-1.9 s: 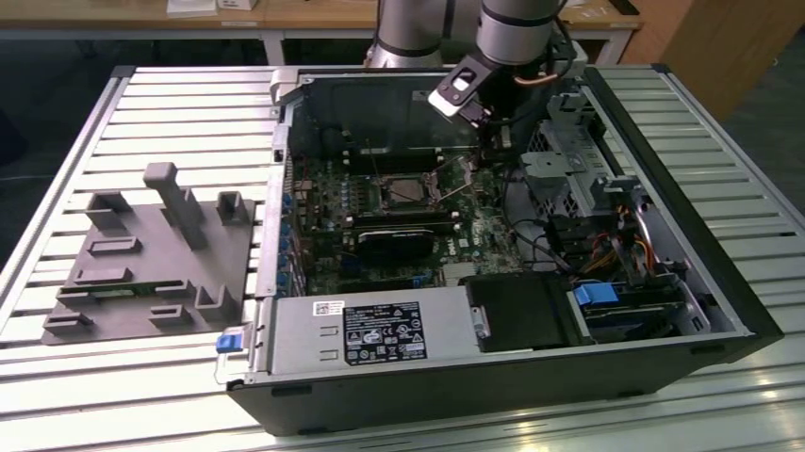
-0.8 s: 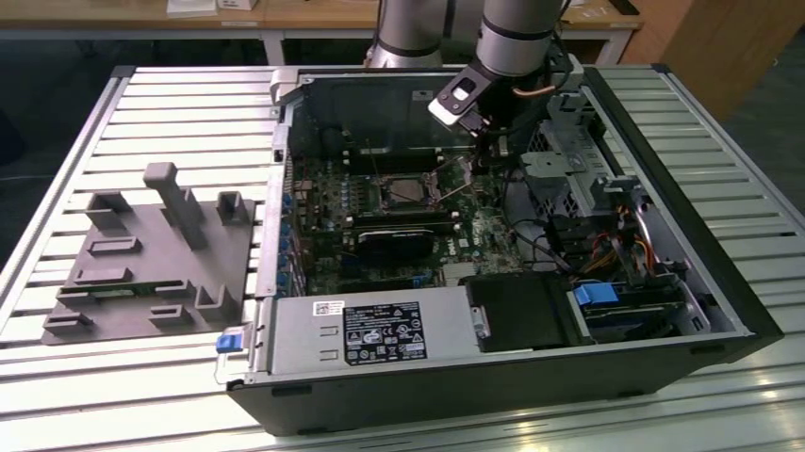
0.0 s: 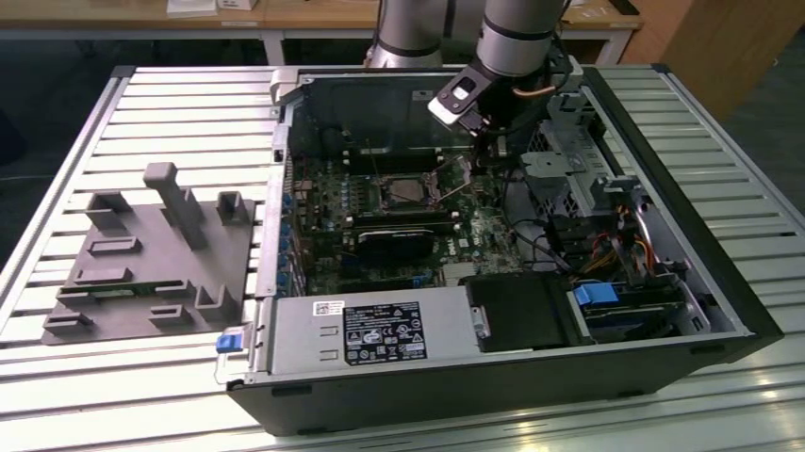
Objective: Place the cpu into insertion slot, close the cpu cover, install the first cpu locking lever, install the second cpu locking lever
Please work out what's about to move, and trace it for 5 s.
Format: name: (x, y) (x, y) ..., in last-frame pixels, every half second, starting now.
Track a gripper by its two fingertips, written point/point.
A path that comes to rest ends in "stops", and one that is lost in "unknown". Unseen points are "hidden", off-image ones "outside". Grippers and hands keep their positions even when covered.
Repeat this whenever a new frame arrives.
metal CPU locking lever: (452, 193) (450, 193) (448, 192) (446, 191) (443, 190) (440, 190) (437, 189) (433, 189) (430, 188) stops
gripper: (474, 179)/(474, 179) (466, 179)/(466, 179) (463, 179)/(463, 179) (462, 179)/(462, 179) (457, 180)/(457, 179) (453, 180)/(453, 179) (446, 180)/(446, 179) (439, 180)/(439, 179) (435, 180)/(435, 180) stops

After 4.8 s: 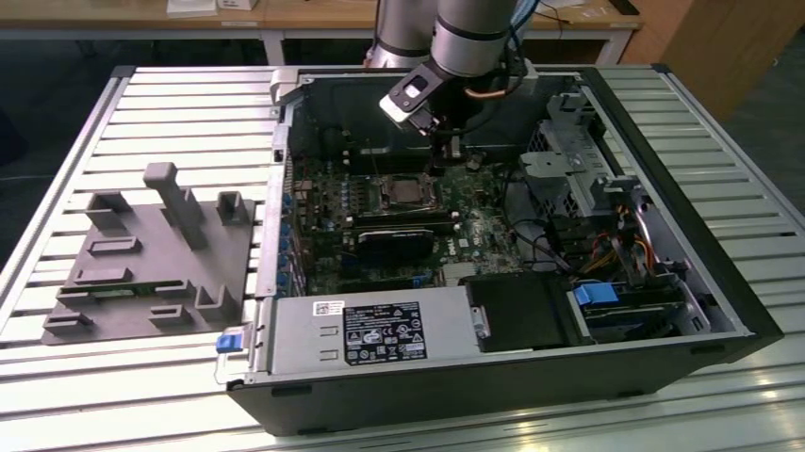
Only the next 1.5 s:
gripper: (433, 180)/(433, 180) (429, 181)/(429, 181) (422, 182)/(422, 182) (415, 183)/(415, 183)

